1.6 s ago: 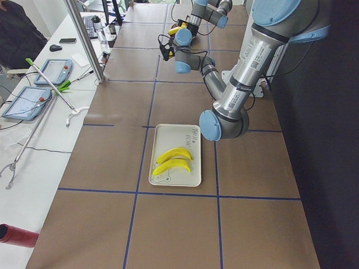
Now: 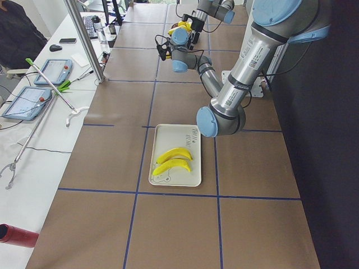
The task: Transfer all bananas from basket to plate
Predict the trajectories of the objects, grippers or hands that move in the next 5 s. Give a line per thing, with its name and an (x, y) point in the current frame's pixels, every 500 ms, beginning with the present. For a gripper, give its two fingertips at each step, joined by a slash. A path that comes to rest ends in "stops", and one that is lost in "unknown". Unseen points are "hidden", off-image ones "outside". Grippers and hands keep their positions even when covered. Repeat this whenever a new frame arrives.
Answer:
curved yellow banana: (178, 57) (176, 71) (176, 94) (177, 122) (175, 134) (173, 138) (172, 140) (171, 142) stops
robot's left gripper: (172, 57)/(171, 53) (168, 72)/(166, 68) (166, 104)/(165, 100) (168, 126)/(167, 122) (165, 137)/(164, 134) (164, 141)/(161, 133) (160, 119)/(156, 108) (168, 93)/(163, 82) (171, 85)/(167, 73) stops
robot's right gripper: (189, 50)/(186, 48) (194, 40)/(191, 39) (188, 35)/(187, 33) (185, 34)/(184, 31) (184, 34)/(183, 31) (183, 32)/(182, 30) (182, 26)/(181, 22) (183, 21)/(182, 16) (181, 22)/(181, 18) (182, 25)/(182, 21) (182, 29)/(182, 24)

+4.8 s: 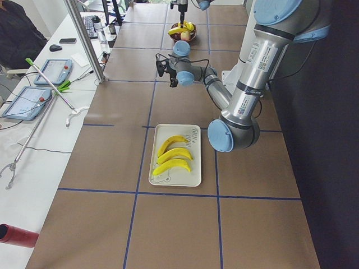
bright yellow banana: (178, 30) (178, 30) (178, 27) (178, 18) (175, 23) (170, 36) hidden hidden hidden (187, 55) (187, 57)
robot's left gripper: (171, 86)/(167, 73) (171, 86)/(167, 74) (171, 86)/(167, 73) (171, 85)/(167, 72) (171, 85)/(168, 72) (171, 83)/(168, 70) (171, 77)/(168, 63) (173, 67)/(169, 53) (177, 64)/(173, 50) (183, 61)/(179, 48) (184, 62)/(180, 51)
robot's right gripper: (182, 27)/(182, 23) (182, 30)/(182, 25) (182, 29)/(182, 26) (181, 18)/(181, 17) (177, 12)/(177, 12) (171, 30)/(172, 29) (179, 46)/(179, 46) (188, 52)/(188, 53) (192, 55)/(192, 55) stops

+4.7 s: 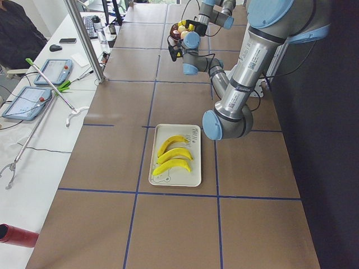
bright yellow banana: (187, 55) (187, 58) (186, 61) (182, 68) (176, 81) (175, 108) (175, 123) (175, 129) (174, 133) stops
robot's left gripper: (184, 61)/(180, 48) (183, 61)/(180, 54) (182, 60)/(180, 56) (177, 65)/(175, 61) (167, 90)/(165, 86) (166, 115)/(165, 111) (168, 129)/(167, 125) (169, 134)/(167, 124) (165, 127)/(162, 114) (152, 132)/(153, 119) (137, 154)/(143, 139)
robot's right gripper: (192, 54)/(192, 55) (193, 54)/(192, 55) (194, 53)/(193, 54) (195, 46)/(194, 49) (194, 39)/(194, 40) (185, 32)/(184, 31) (182, 29)/(182, 27) (179, 27)/(180, 25) (173, 22)/(173, 18) (167, 16)/(166, 11) (167, 6)/(166, 1)

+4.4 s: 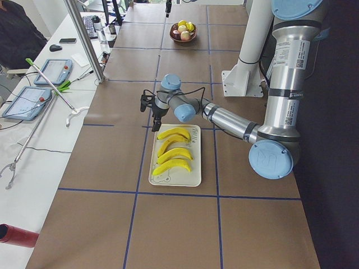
robot's left gripper: (155, 129)/(155, 116) (140, 148)/(145, 133) (139, 178)/(147, 160) (152, 199)/(158, 179) (156, 196)/(159, 176) (156, 196)/(160, 176) (156, 196)/(159, 176) stops
robot's right gripper: (168, 18)/(167, 13) (166, 7)/(165, 3) (169, 3)/outside (170, 4)/(169, 0) (173, 6)/(173, 2) (173, 1)/outside outside stops

